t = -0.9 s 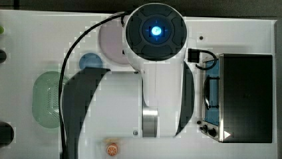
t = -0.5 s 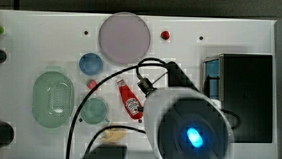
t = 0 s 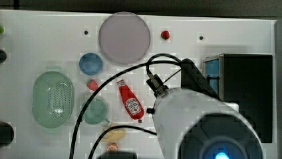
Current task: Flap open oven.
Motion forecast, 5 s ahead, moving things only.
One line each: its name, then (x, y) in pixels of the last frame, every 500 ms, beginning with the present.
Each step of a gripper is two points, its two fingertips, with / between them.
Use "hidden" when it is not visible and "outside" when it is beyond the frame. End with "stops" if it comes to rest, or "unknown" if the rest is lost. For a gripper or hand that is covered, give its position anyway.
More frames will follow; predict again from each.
blue oven door with black handle: (211, 91) (211, 91) (211, 91) (211, 91) (211, 91) (211, 91) (211, 91) (211, 91) (204, 91) (191, 91) (189, 91)
gripper: (174, 110)/(158, 87) (167, 107)/(160, 98) (189, 106)/(181, 99) (224, 100)/(215, 97) (228, 99)/(220, 97) (219, 99)/(212, 98) (220, 99)/(213, 98) (214, 96)/(207, 96) (199, 93)/(192, 93) (179, 91)/(173, 92) (169, 93)/(164, 94)

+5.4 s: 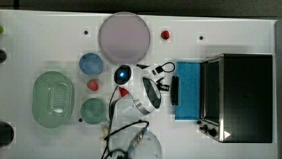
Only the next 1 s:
gripper: (165, 89)/(159, 88) (154, 75)/(148, 70) (163, 85)/(156, 78)

